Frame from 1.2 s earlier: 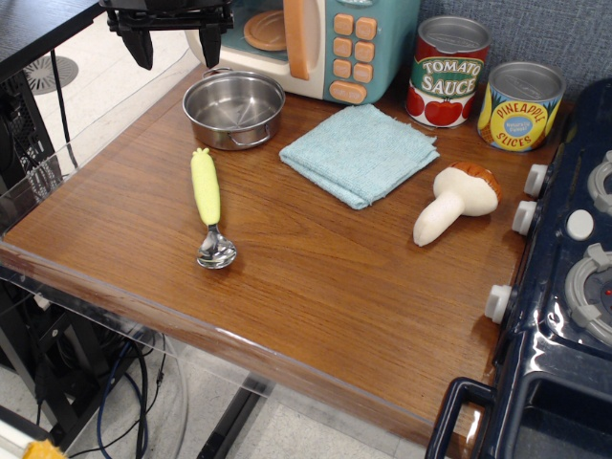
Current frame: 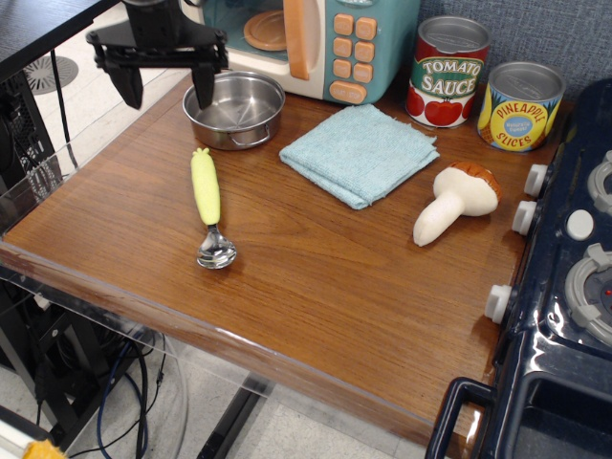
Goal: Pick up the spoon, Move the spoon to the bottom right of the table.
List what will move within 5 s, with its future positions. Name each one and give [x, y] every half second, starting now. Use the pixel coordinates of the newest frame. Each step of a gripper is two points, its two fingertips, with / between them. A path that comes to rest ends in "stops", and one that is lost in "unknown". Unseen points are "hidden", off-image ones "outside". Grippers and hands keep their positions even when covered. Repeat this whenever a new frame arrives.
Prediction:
spoon with light green handle: [209, 208] [209, 208] [210, 208] [208, 206] [202, 203] [212, 191] [222, 179] [335, 212] [421, 260] [440, 297] [442, 308]
black robot gripper: [136, 107]/[205, 107] [159, 161]/[229, 163] [165, 190]/[229, 193] [172, 201]/[222, 203] [183, 195]/[219, 196] [194, 180]/[230, 182] [206, 164]/[242, 167] [326, 191]/[362, 200] [415, 237]/[453, 252] [427, 274]/[471, 295] [413, 271]/[471, 296]

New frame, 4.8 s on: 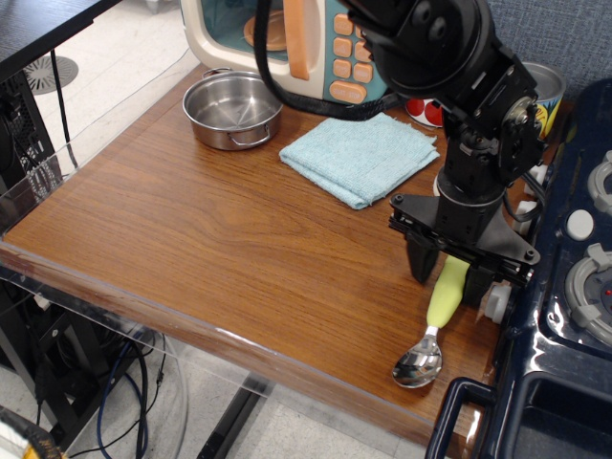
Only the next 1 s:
black robot gripper: [421, 281]/[471, 305] [401, 256]/[471, 283] [391, 206]/[469, 226]

